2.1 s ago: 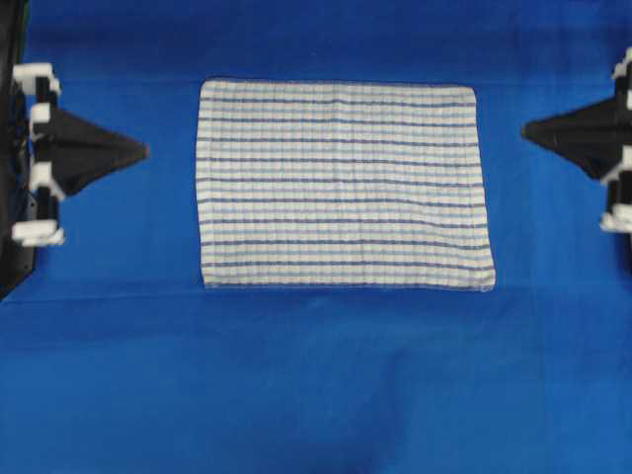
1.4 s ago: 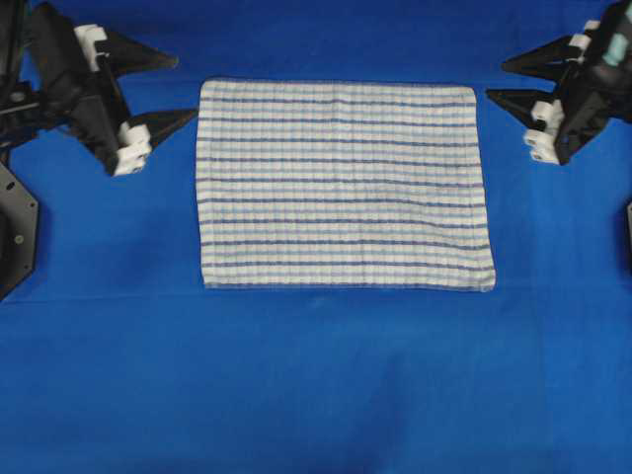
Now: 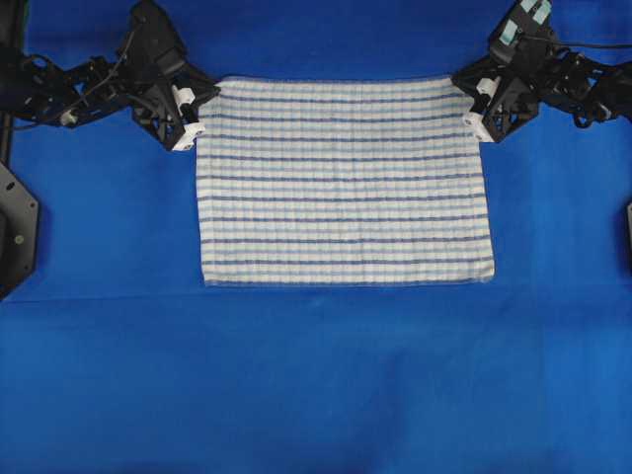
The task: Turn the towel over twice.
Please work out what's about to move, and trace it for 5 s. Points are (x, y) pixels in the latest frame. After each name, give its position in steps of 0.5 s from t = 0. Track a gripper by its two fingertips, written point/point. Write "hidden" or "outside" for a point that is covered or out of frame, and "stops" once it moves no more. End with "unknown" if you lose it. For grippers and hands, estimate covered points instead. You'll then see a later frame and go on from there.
blue-striped white towel: (343, 183) (340, 123) (340, 72) (343, 55) (345, 53) (342, 123) (340, 174) (338, 188) (339, 195) stops
robot's left gripper: (211, 78)/(214, 83) outside/(220, 1) outside outside (199, 40)/(201, 47) (207, 183)/(208, 190) (210, 267)/(210, 273) (209, 277)/(209, 283) (212, 247)/(208, 301) (214, 169)/(215, 229) (194, 136)/(196, 200)
robot's right gripper: (459, 91)/(469, 77) (470, 29)/(483, 14) outside outside (495, 55)/(505, 31) (487, 183)/(492, 163) (475, 262)/(477, 243) (472, 276)/(475, 257) (463, 294)/(469, 241) (470, 233)/(473, 169) (490, 189)/(499, 122)

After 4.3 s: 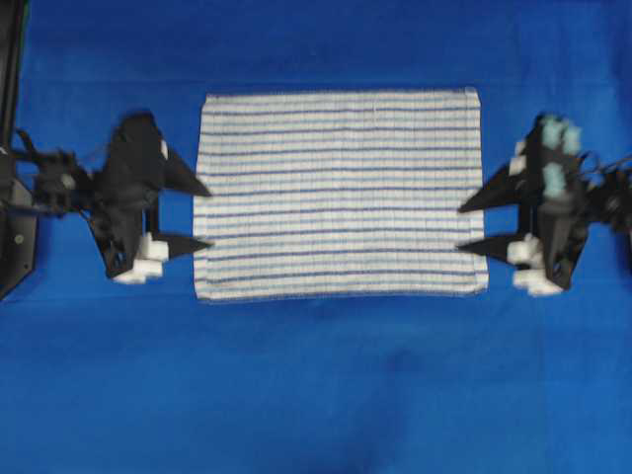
blue-striped white towel: (339, 195) (339, 195) (339, 195) (339, 195) (339, 195) (340, 192) (339, 160) (334, 84) (337, 43) (345, 22) (348, 43)
robot's left gripper: (220, 195)/(220, 252) (194, 139)/(195, 204) (196, 103)/(205, 165) (204, 63)/(223, 114) (215, 75)/(234, 121) (219, 100)/(221, 105) (214, 90)/(216, 95) outside outside outside (208, 23)/(210, 29)
robot's right gripper: (460, 263)/(463, 204) (494, 194)/(501, 126) (482, 150)/(500, 90) (475, 102)/(504, 57) (459, 114)/(486, 73) (464, 105)/(474, 89) (465, 96)/(476, 80) (471, 1)/outside outside outside (504, 37)/(519, 16)

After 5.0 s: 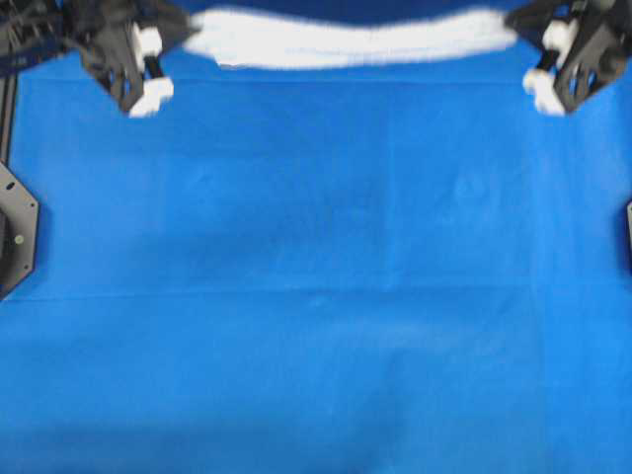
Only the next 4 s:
blue-striped white towel: (349, 40) (343, 110) (338, 152) (336, 180) (335, 183) stops
robot's left gripper: (208, 19)/(211, 25) (207, 169)/(208, 175) (210, 245)/(210, 251) (214, 270)/(213, 276) (220, 251)/(213, 301) (220, 242)/(211, 297) (192, 169)/(188, 232) (116, 124)/(118, 189) (94, 132)/(98, 194)
robot's right gripper: (504, 33)/(519, 11) (496, 154)/(506, 134) (480, 236)/(487, 216) (472, 262)/(479, 242) (467, 279)/(481, 234) (472, 252)/(489, 197) (521, 184)/(542, 119) (567, 161)/(590, 93) (569, 180)/(590, 121)

